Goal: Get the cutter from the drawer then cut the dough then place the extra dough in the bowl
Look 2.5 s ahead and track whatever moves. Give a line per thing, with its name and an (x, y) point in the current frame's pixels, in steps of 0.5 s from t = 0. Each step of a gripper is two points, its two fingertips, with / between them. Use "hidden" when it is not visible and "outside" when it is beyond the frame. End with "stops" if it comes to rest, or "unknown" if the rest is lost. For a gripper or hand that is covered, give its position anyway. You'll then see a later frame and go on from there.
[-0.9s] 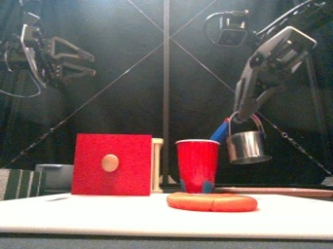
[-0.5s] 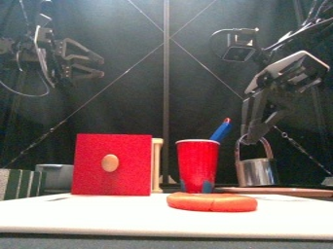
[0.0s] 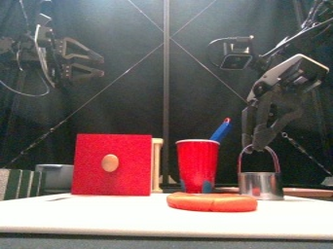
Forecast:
left gripper: (104, 61)/(104, 74) (115, 83)/(110, 94) (128, 123)/(124, 125) (129, 132)/(124, 133) (129, 140)/(124, 142) (130, 147)/(124, 148)
right gripper: (258, 150)/(247, 152) (214, 126)/(207, 124) (174, 142)/(169, 139) (148, 150)/(144, 148) (123, 158)/(119, 156) (103, 165)/(99, 162)

